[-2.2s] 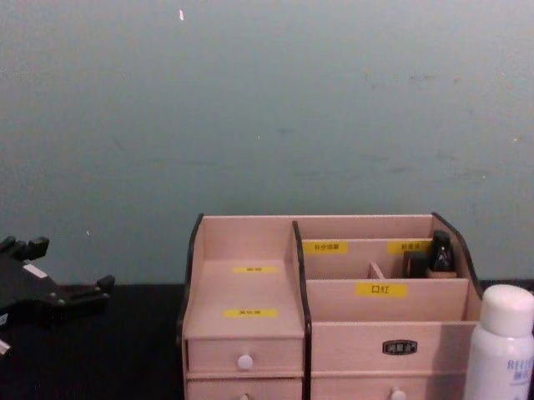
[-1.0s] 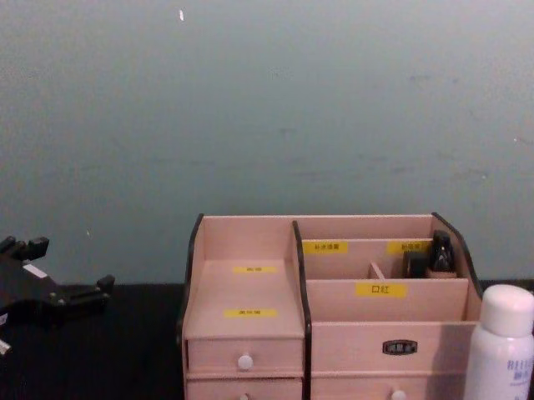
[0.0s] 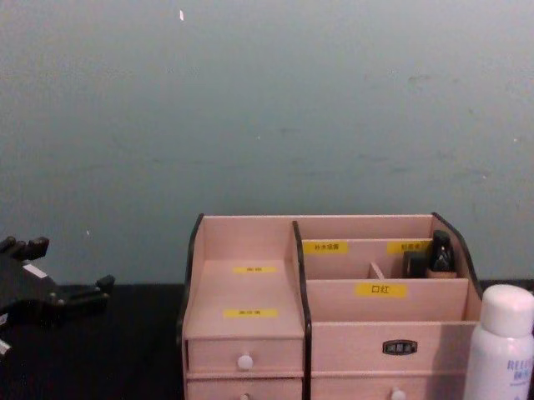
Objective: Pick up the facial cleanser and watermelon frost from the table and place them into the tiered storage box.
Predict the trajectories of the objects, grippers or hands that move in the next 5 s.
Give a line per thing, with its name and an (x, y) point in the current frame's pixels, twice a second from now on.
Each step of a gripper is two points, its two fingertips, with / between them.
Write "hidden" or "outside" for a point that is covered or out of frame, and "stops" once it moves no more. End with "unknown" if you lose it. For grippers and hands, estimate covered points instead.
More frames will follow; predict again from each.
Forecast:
white spray bottle: (496, 380) (496, 380) (496, 380) (496, 380) (496, 380) (496, 380) (496, 380) (496, 380) (496, 380) (497, 376) (499, 367)
robot's right gripper: (521, 289)/outside (524, 288)/outside outside outside (525, 389)/outside (487, 376)/outside (474, 376)/(532, 344) (473, 376)/(532, 344) (481, 370)/(522, 347) (484, 368)/(519, 349) (489, 353)/(525, 335)

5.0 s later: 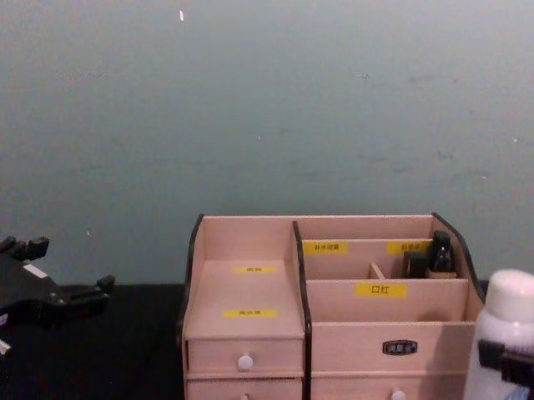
white spray bottle: (499, 367) (495, 291) (451, 231) (406, 186) (379, 188) (368, 195) (363, 205) (360, 218) (357, 234) (356, 244) (354, 249)
robot's right gripper: (489, 353)/(525, 335) (487, 274)/(520, 258) (437, 215)/(468, 202) (393, 174)/(424, 163) (367, 175)/(398, 166) (356, 181)/(387, 172) (352, 191)/(382, 182) (349, 205)/(379, 196) (344, 225)/(374, 215) (343, 236)/(373, 225) (339, 236)/(378, 223)

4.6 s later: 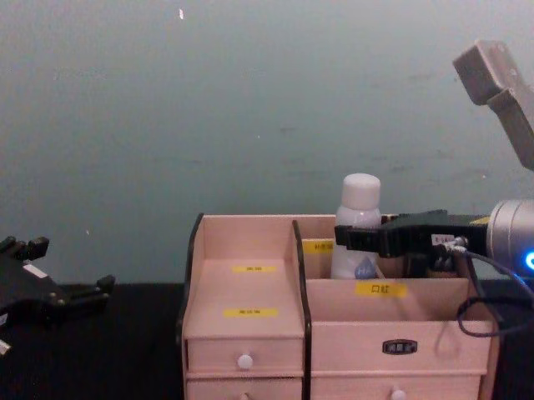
robot's right gripper: (343, 235)/(373, 225) (337, 237)/(381, 222) (334, 238)/(384, 221) (351, 220)/(401, 201) (397, 265)/(434, 228) outside/(458, 335) outside/(459, 377) outside/(444, 376) outside/(437, 393) outside outside

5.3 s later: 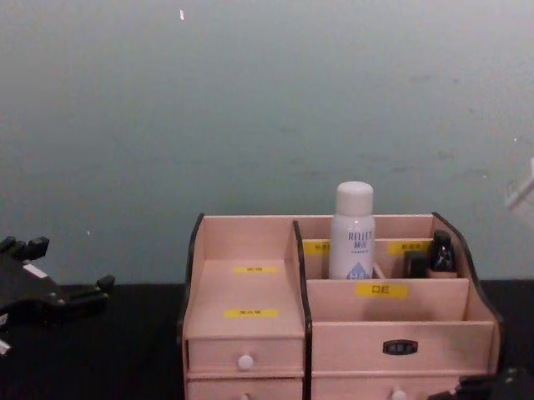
clear jar with blue lid: hidden hidden hidden (419, 398) (401, 365) (357, 296) (297, 265) (263, 262) (255, 266) (250, 271) (249, 273)
robot's right gripper: outside outside outside outside (403, 374)/(418, 328) (353, 280)/(374, 246) (286, 252)/(312, 224) (248, 252)/(276, 225) (241, 258)/(270, 233) (240, 258)/(271, 232) (236, 261)/(276, 228)

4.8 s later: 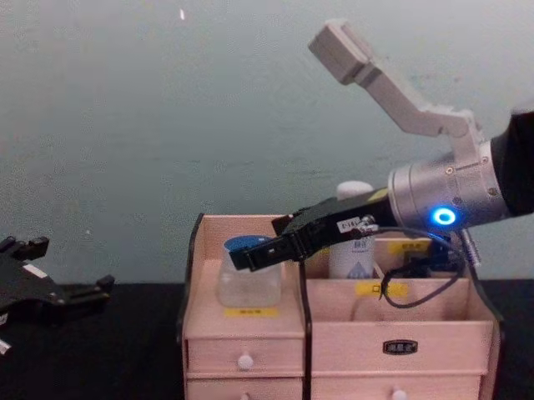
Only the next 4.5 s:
robot's right gripper: (236, 261)/(276, 228) (236, 259)/(276, 227) (262, 225)/(301, 193) (368, 269)/(407, 228) (482, 268)/outside (525, 279)/outside (521, 316)/outside stops

